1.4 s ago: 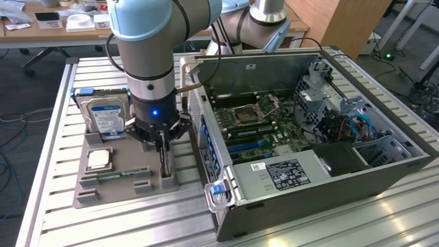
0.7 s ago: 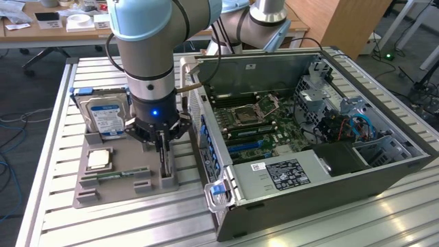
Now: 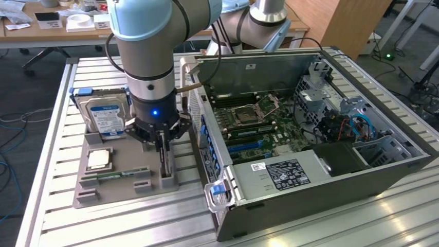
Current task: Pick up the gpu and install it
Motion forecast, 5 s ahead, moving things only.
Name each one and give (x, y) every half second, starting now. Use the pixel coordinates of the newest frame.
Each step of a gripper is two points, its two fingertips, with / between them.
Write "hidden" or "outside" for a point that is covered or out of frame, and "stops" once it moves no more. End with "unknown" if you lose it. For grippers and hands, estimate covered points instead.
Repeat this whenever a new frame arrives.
graphics card: (164, 152) (164, 152) (164, 151) (163, 147) (162, 141) (161, 134) (160, 127) (159, 118) (158, 109) (158, 106) (158, 104)
gripper: (166, 148)/(159, 149) (166, 148)/(159, 149) (166, 147)/(159, 148) (166, 143)/(158, 144) (165, 138)/(157, 139) (165, 132)/(156, 133) (164, 125)/(156, 126) (163, 117)/(155, 118) (162, 110)/(153, 110) (162, 106)/(153, 107) (162, 105)/(153, 106)

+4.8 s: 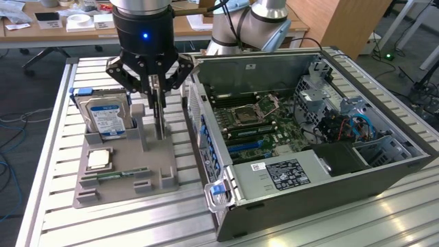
graphics card: (158, 104) (158, 104) (158, 103) (158, 103) (157, 98) (156, 92) (156, 86) (155, 84) (155, 81) (154, 77) (154, 76)
gripper: (162, 105)/(153, 106) (162, 105)/(153, 106) (162, 105)/(153, 106) (162, 105)/(153, 105) (161, 101)/(152, 102) (161, 96)/(152, 96) (161, 90)/(151, 91) (160, 88)/(150, 88) (160, 84)/(150, 85) (160, 81)/(149, 82) (160, 80)/(149, 81)

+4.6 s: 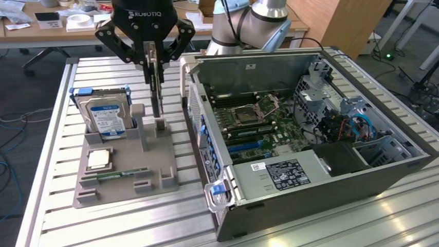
graphics card: (154, 76) (154, 76) (154, 75) (154, 75) (154, 75) (154, 73) (154, 72) (155, 72) (159, 72) (164, 72) (169, 71)
gripper: (160, 81)/(149, 81) (160, 80)/(149, 81) (159, 80)/(149, 81) (159, 80)/(149, 81) (159, 80)/(149, 81) (159, 77)/(149, 78) (159, 77)/(149, 77) (159, 77)/(149, 77) (161, 76)/(151, 77) (166, 76)/(156, 77) (173, 75)/(163, 76)

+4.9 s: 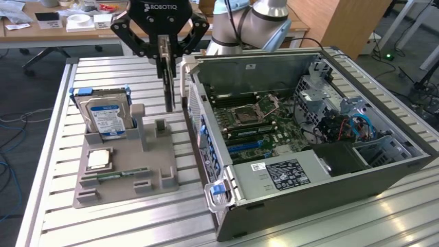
graphics card: (167, 71) (176, 71) (185, 71) (196, 70) (208, 69) (219, 69) (230, 69) (240, 68) (249, 67) (258, 67) (265, 66)
gripper: (171, 76)/(161, 76) (179, 75)/(169, 75) (187, 74)/(178, 75) (198, 73)/(188, 74) (209, 72)/(200, 73) (220, 71)/(211, 72) (230, 70)/(222, 71) (240, 69)/(232, 70) (249, 68)/(241, 69) (258, 68)/(250, 68) (266, 67)/(258, 67)

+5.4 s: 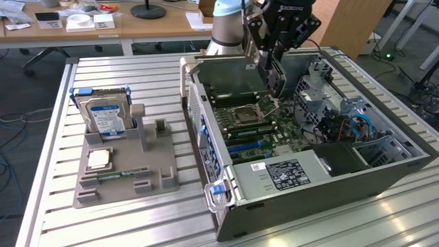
graphics card: (272, 66) (277, 65) (281, 65) (282, 65) (283, 65) (287, 65) (292, 64) (296, 64) (300, 64) (304, 64) (306, 64)
gripper: (272, 66)/(264, 67) (279, 66)/(271, 66) (283, 65)/(276, 66) (283, 65)/(276, 66) (283, 65)/(276, 66) (284, 65)/(277, 65) (290, 65)/(283, 65) (297, 64)/(290, 64) (304, 64)/(296, 64) (308, 63)/(301, 64) (308, 63)/(301, 64)

